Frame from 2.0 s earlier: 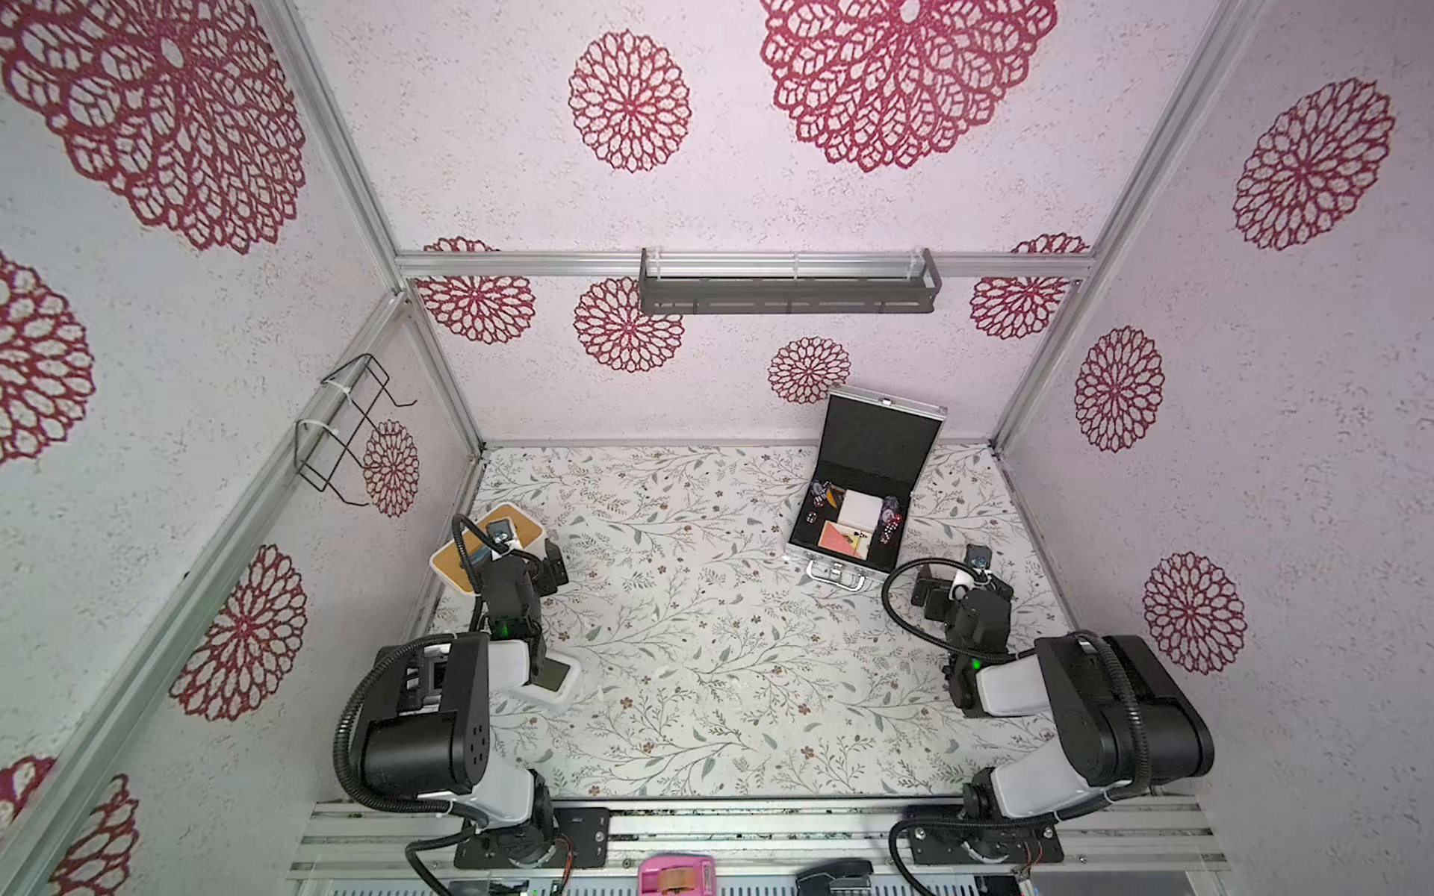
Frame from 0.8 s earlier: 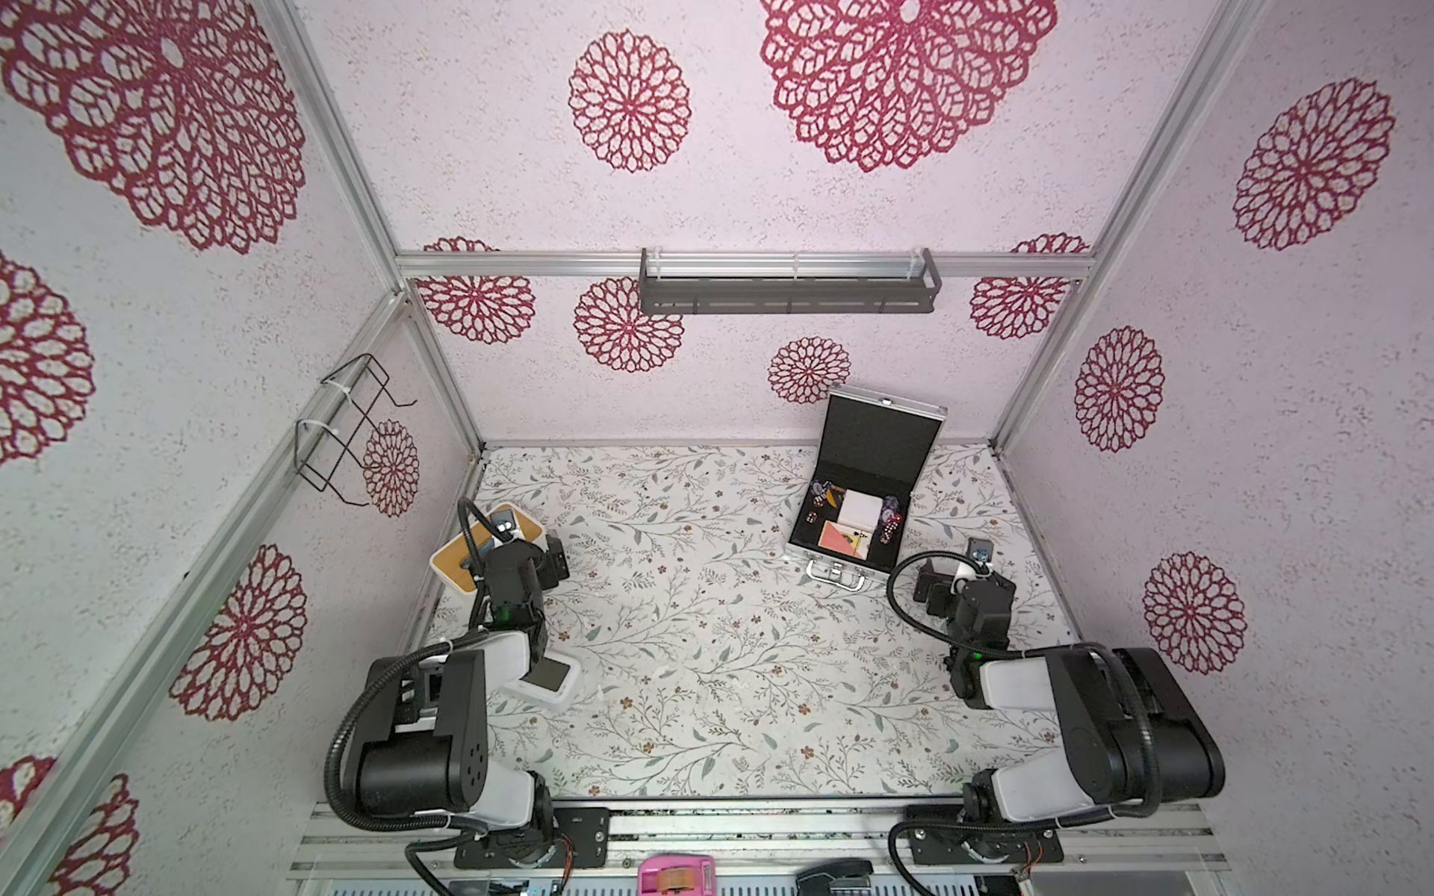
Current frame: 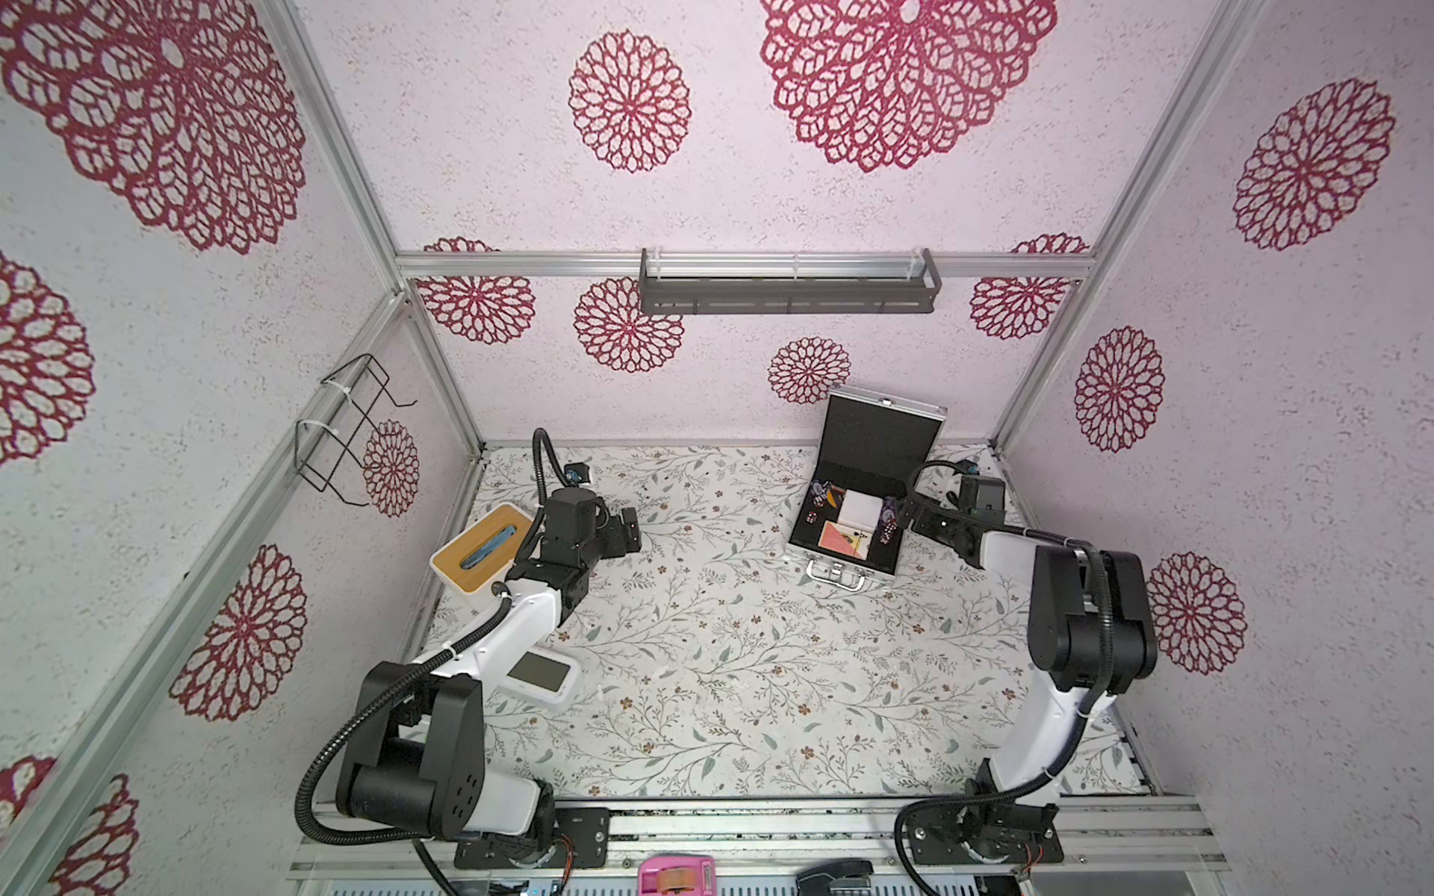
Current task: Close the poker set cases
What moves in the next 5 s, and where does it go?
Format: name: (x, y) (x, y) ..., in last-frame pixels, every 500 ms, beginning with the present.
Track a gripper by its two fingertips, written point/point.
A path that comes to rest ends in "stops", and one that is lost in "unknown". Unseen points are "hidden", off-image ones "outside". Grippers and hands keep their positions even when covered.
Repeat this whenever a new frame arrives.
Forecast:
silver poker set case: (863, 488) (863, 488) (861, 487) (838, 484) (802, 488) (800, 488) (800, 488) (786, 490) (756, 494) (741, 497) (736, 504)
robot's left gripper: (579, 521)/(632, 514) (585, 529)/(637, 522) (585, 533)/(637, 526) (586, 533)/(638, 526) (587, 536)/(638, 529) (611, 539)/(663, 536) (633, 537)/(683, 536) (660, 530)/(709, 529) (687, 535)/(727, 527) (690, 544)/(721, 534) (686, 555)/(717, 547)
robot's right gripper: (898, 505)/(939, 522) (887, 490)/(916, 505) (883, 488)/(909, 502) (855, 481)/(881, 490) (810, 489)/(835, 494) (813, 504)/(841, 509) (832, 484)/(860, 491) (807, 496)/(831, 502) (775, 516)/(799, 520) (769, 525)/(791, 529) (768, 539)/(788, 544)

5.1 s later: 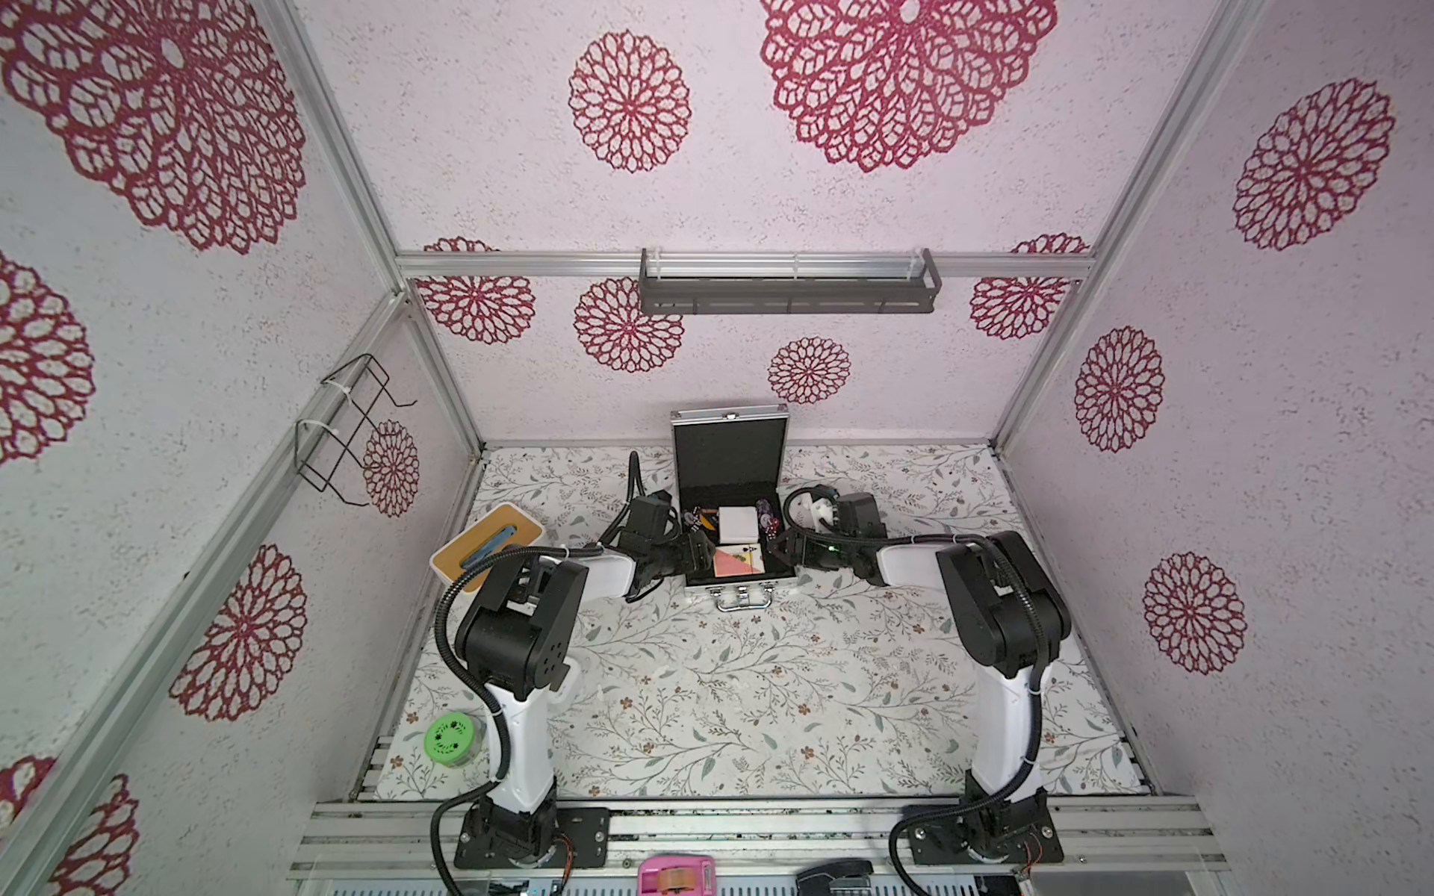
silver poker set case: (735, 506) (733, 531) (733, 533) (733, 533) (733, 533) (733, 533) (733, 534) (733, 535) (733, 535) (733, 536) (733, 547)
robot's left gripper: (684, 558)/(716, 550) (680, 581)/(714, 575) (672, 569)/(715, 563) (640, 568)/(685, 561) (603, 580)/(646, 565) (602, 583)/(646, 568) (600, 583)/(643, 567) stops
robot's right gripper: (767, 547)/(788, 551) (766, 581)/(787, 585) (768, 577)/(794, 581) (806, 497)/(833, 505) (795, 429)/(818, 436) (780, 425)/(797, 433) (780, 437)/(794, 443) (784, 473)/(798, 480) (795, 431)/(809, 437) (777, 421)/(788, 428) (777, 439)/(786, 444)

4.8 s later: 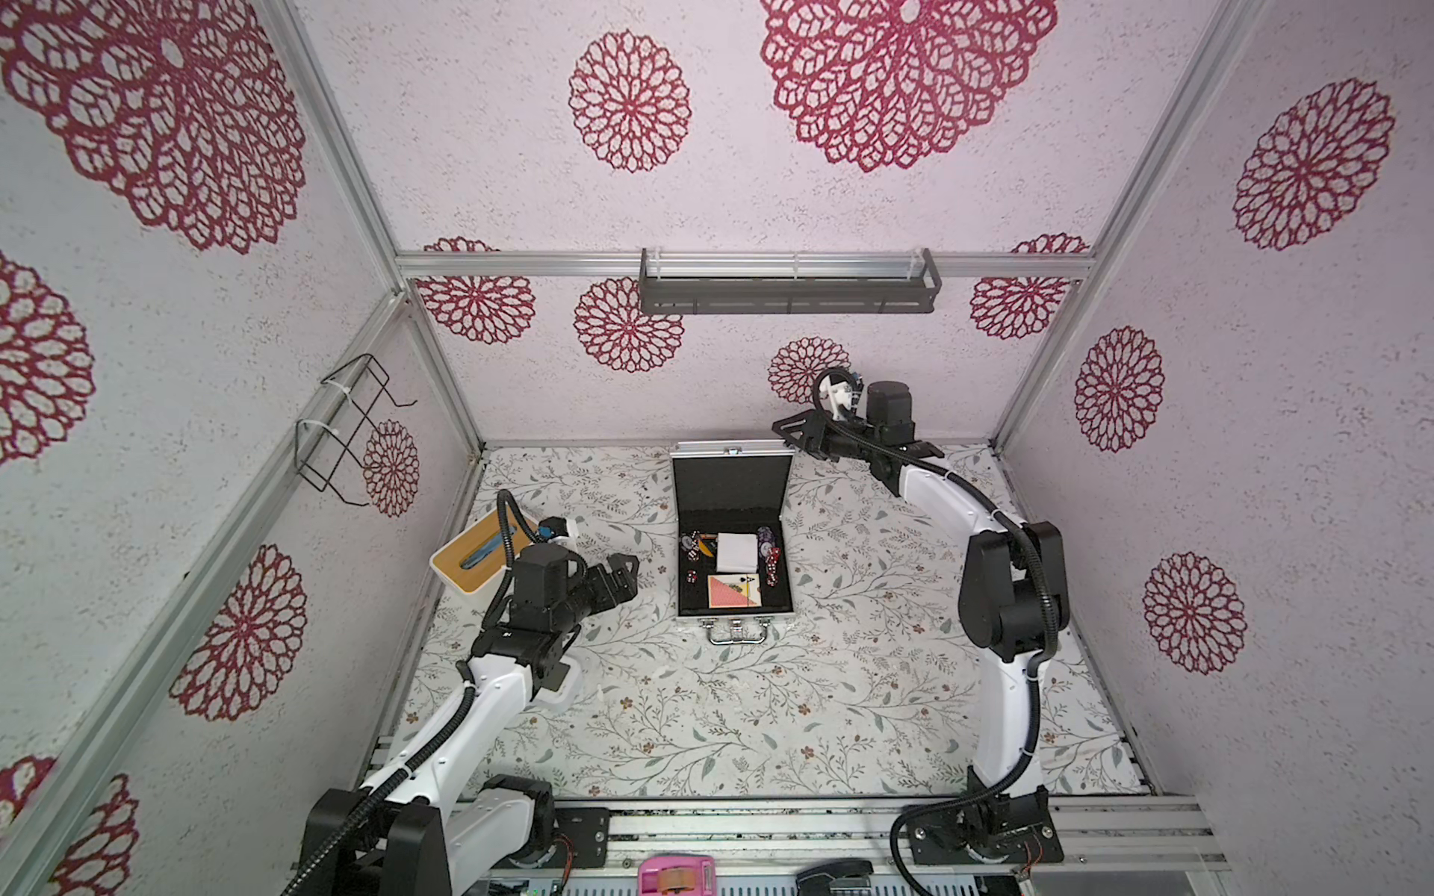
silver poker set case: (733, 538) (734, 561) (735, 568) (734, 569) (731, 571) (737, 586) (741, 593) stops
robot's left gripper: (591, 577)/(636, 561) (589, 577)/(634, 561) (594, 572)/(640, 555) (627, 572)/(673, 558) (658, 575)/(701, 565) (674, 596)/(718, 587) (666, 581)/(718, 577) (661, 513)/(711, 516) (687, 539)/(728, 545) (700, 553)/(733, 558) (702, 554)/(735, 560)
robot's right gripper: (775, 426)/(784, 432) (775, 468)/(784, 474) (779, 495)/(796, 501) (771, 514)/(793, 522) (755, 512)/(773, 520) (741, 521)/(759, 526) (750, 536)/(775, 538) (785, 565)/(815, 567) (786, 629)/(813, 635) (781, 661)/(804, 669) (784, 671)/(803, 678)

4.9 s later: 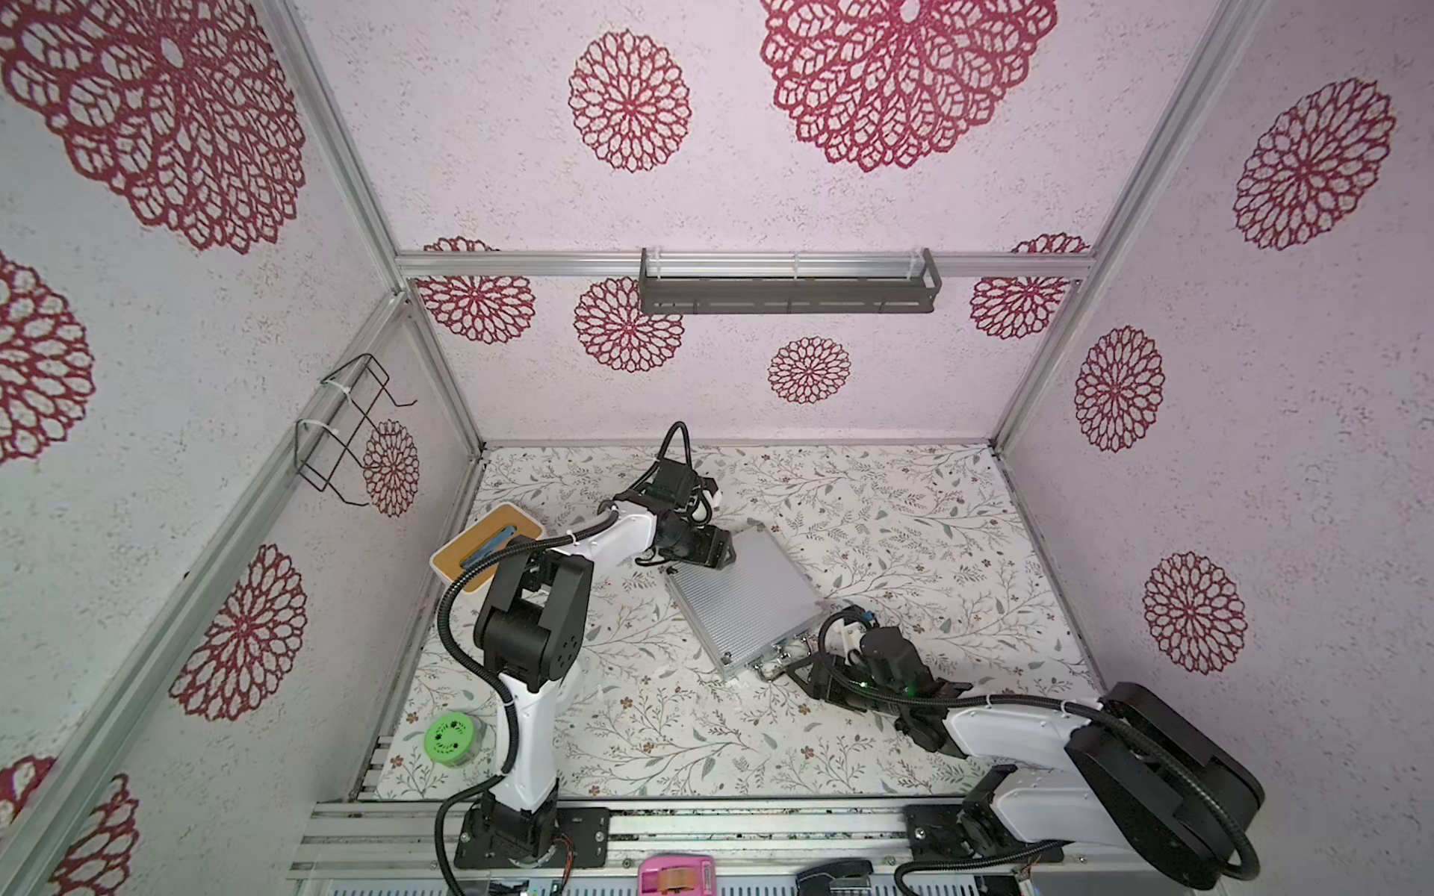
robot's right gripper: (787, 672)/(808, 680) (779, 671)/(796, 679) (777, 668)/(792, 676) (776, 667)/(790, 675) (777, 663)/(791, 671) (766, 637)/(779, 644) (753, 626)/(767, 632) (777, 633)/(792, 637) (794, 661)/(800, 663) stops

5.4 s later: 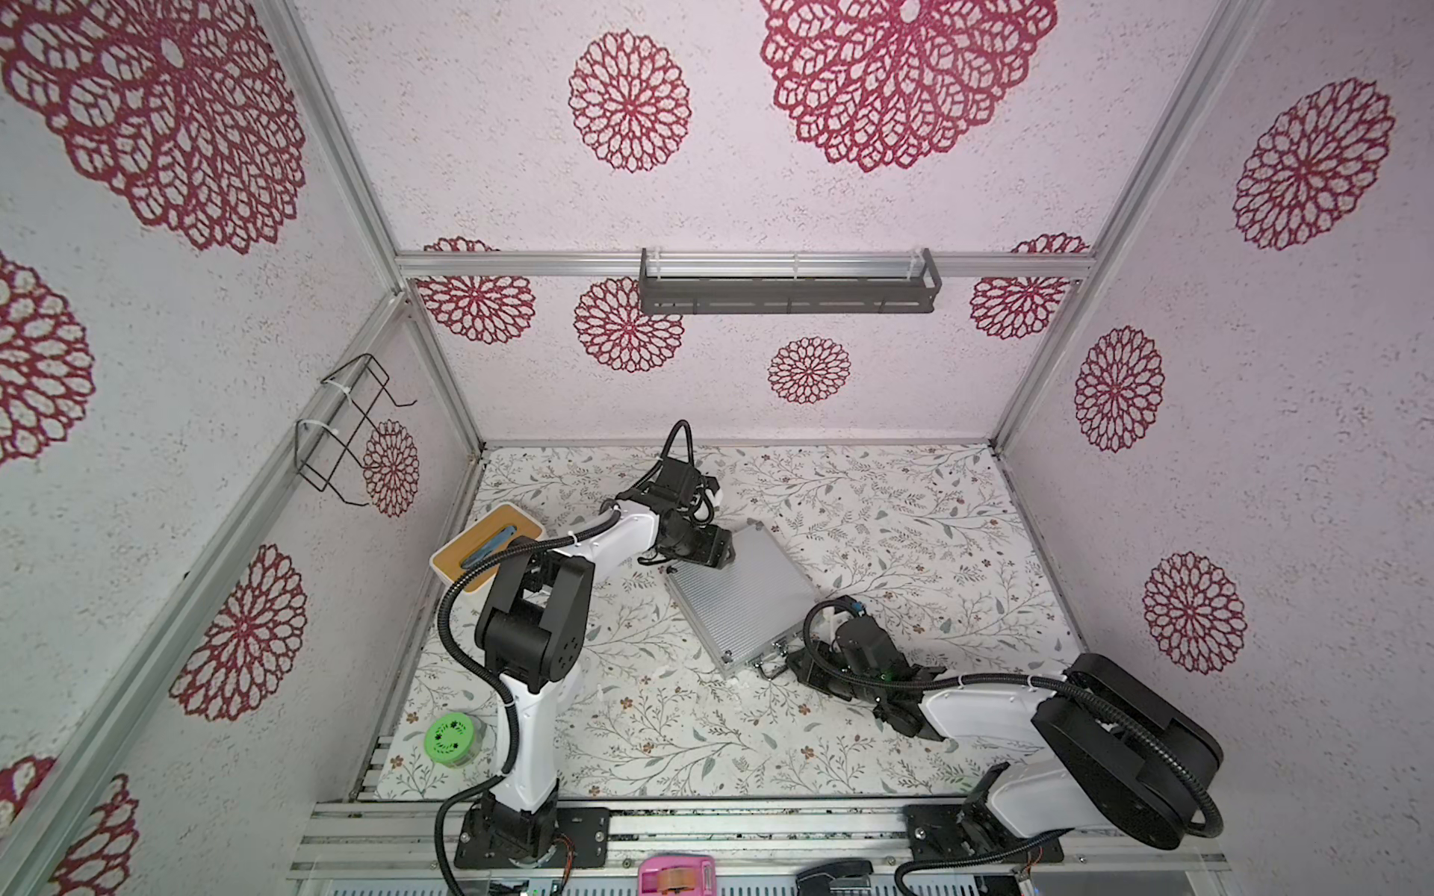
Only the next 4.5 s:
robot's left gripper: (701, 553)/(733, 559) (701, 552)/(733, 559) (701, 549)/(732, 557) (704, 552)/(735, 559) (704, 553)/(735, 560) (694, 551)/(731, 558) (626, 520)/(679, 525) (541, 545)/(600, 541) (502, 578)/(560, 568) (490, 570)/(548, 555)
robot's right gripper: (788, 659)/(792, 661) (785, 658)/(788, 659) (782, 655)/(784, 656) (782, 655)/(784, 656) (785, 656)/(787, 657) (797, 644)/(815, 654) (832, 596)/(882, 606) (902, 564)/(961, 570) (921, 567)/(978, 575) (923, 568)/(982, 576)

